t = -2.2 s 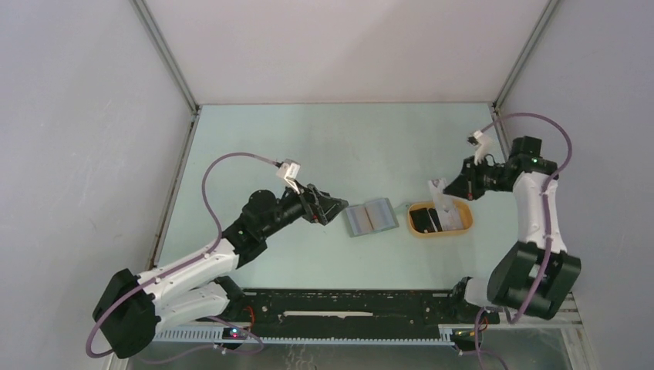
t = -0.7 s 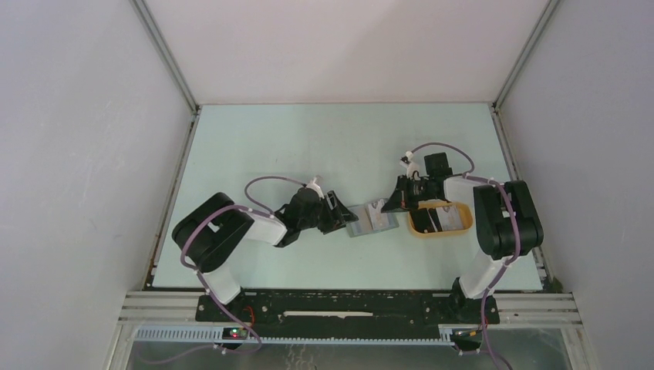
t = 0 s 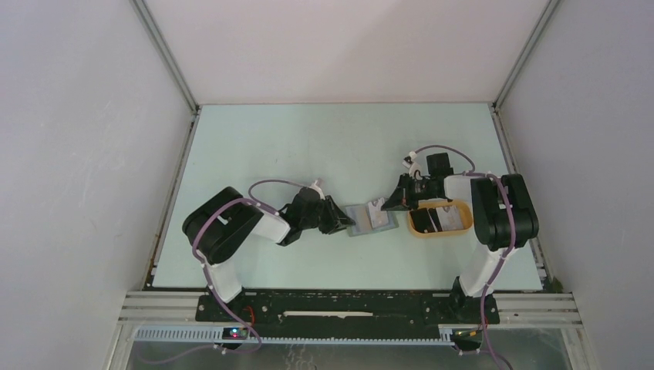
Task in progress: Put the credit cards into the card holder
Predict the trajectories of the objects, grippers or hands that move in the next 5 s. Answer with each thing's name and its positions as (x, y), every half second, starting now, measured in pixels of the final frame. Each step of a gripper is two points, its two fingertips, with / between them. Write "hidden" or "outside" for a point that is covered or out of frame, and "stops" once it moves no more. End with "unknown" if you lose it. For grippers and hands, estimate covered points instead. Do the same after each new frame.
white credit card: (377, 213) (376, 213) (374, 214) (371, 215) (368, 216) (365, 217) (364, 217) (362, 219) (359, 220) (355, 223) (352, 227)
robot's right gripper: (383, 207)/(383, 207) (381, 207)/(381, 207) (378, 209)/(378, 209) (376, 210)/(376, 210) (372, 212)/(372, 212) (370, 213)/(370, 213) (369, 215)/(369, 215) (368, 215)/(368, 215) (363, 217)/(364, 217) (357, 221)/(361, 221) (351, 227)/(356, 227)

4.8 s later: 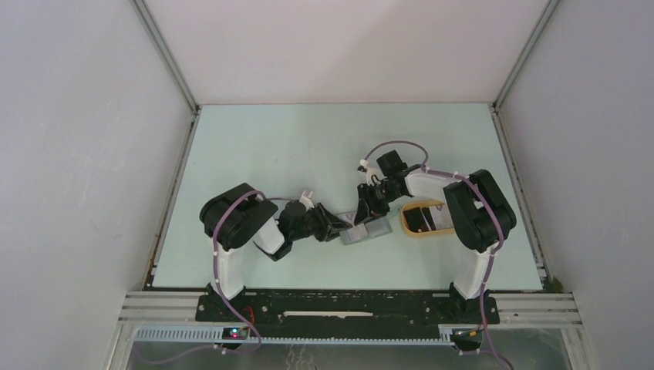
white credit card: (353, 226) (350, 230) (348, 233) stops
robot's left gripper: (349, 228)/(351, 225) (349, 226)/(350, 226) (349, 228)/(350, 225) (349, 228)/(350, 225) (349, 228)/(350, 225) (339, 227)/(342, 224) (306, 205)/(316, 201) (286, 194)/(303, 191) (300, 202)/(314, 198) (304, 201)/(317, 197) (305, 202)/(318, 197)
robot's right gripper: (355, 224)/(360, 223) (352, 228)/(358, 228) (351, 228)/(356, 228) (353, 228)/(358, 227) (350, 229)/(354, 229) (361, 218)/(364, 216) (404, 182)/(415, 170) (418, 197)/(430, 196) (416, 207)/(427, 208) (413, 212)/(424, 214) (410, 212)/(419, 215)

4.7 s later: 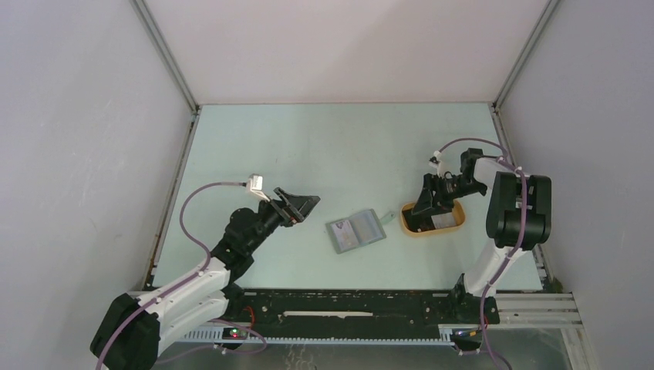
white credit card: (440, 217) (436, 217) (434, 217) (433, 217) (430, 217) (428, 217) (425, 217) (422, 216) (422, 215) (425, 212) (428, 205)
robot's left gripper: (304, 201)/(317, 197) (306, 202)/(318, 198) (307, 204)/(320, 199) (308, 204)/(321, 199) (308, 204)/(321, 199) (308, 205)/(321, 200) (309, 206)/(322, 201) (309, 207)/(323, 202) (310, 207)/(323, 202) (313, 206)/(325, 202) (329, 202)/(338, 204)
robot's right gripper: (412, 212)/(421, 215) (409, 212)/(417, 215) (408, 209)/(413, 213) (403, 215)/(409, 218) (403, 220)/(410, 222) (407, 216)/(413, 219) (407, 217)/(413, 219) (413, 214)/(417, 216) (419, 215)/(419, 215) (433, 209)/(433, 209) (434, 203)/(434, 203)

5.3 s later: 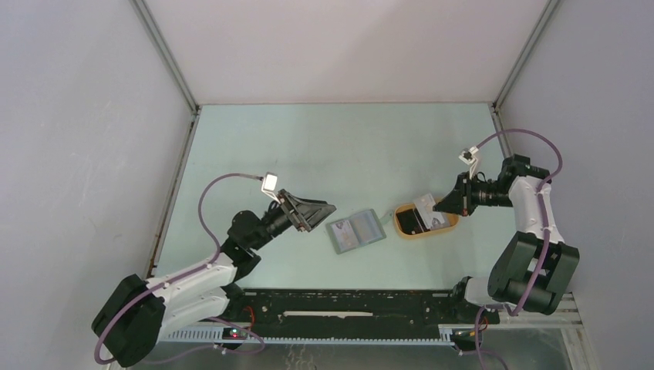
white credit card: (429, 208) (420, 206) (419, 202) (405, 207) (402, 211) (369, 226) (354, 231) (345, 233) stops
robot's left gripper: (327, 202)/(334, 206) (339, 202)/(346, 204) (372, 205)/(378, 207) (389, 205)/(395, 206) (397, 202)/(397, 202) (366, 218)/(366, 218) (339, 211)/(339, 211) (342, 222)/(342, 222) stops
robot's right gripper: (434, 207)/(434, 207) (427, 205)/(427, 205) (425, 200)/(425, 200) (412, 204)/(412, 204) (405, 208)/(405, 208) (405, 214)/(406, 208) (373, 204)/(379, 197) (365, 223)/(366, 222) (372, 223)/(373, 223) stops

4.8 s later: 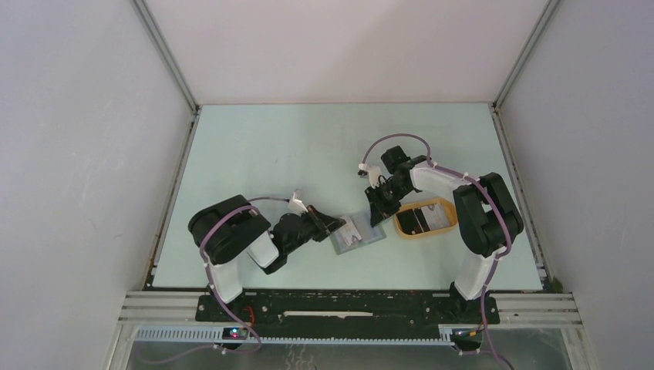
robot's right gripper: (373, 225)/(374, 224) (373, 225)/(374, 224) (373, 226)/(374, 225) (373, 226)/(374, 226) (373, 226)/(374, 226) (372, 226)/(374, 226) (373, 227)/(374, 226) (372, 227)/(374, 226) (372, 227)/(373, 226) (362, 225)/(363, 225) (349, 235)/(349, 235)

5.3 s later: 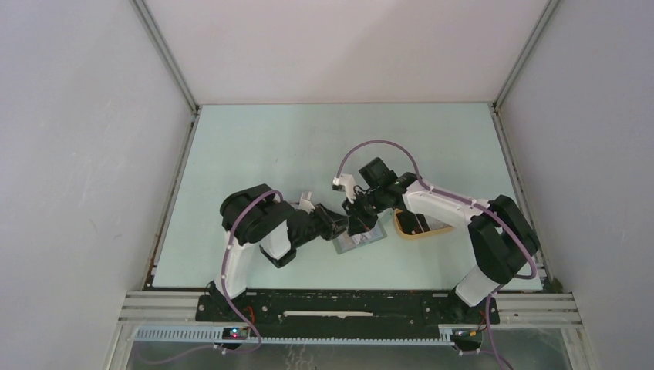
white credit card: (360, 230) (362, 228) (365, 226) (367, 224) (369, 222) stops
robot's left gripper: (353, 220)/(354, 219) (353, 220)/(354, 218) (354, 219)/(355, 217) (355, 218)/(356, 215) (354, 218)/(356, 215) (354, 218)/(356, 215) (354, 218)/(356, 215) (354, 218)/(356, 215) (354, 218)/(355, 215) (339, 216)/(342, 214) (327, 212)/(337, 213)
robot's right gripper: (349, 234)/(349, 234) (346, 242)/(346, 242) (347, 237)/(347, 237) (351, 229)/(351, 229) (357, 223)/(357, 223) (360, 215)/(360, 215) (355, 225)/(355, 225) (360, 223)/(360, 223) (366, 217)/(366, 217) (372, 211)/(377, 205) (372, 215)/(378, 210)

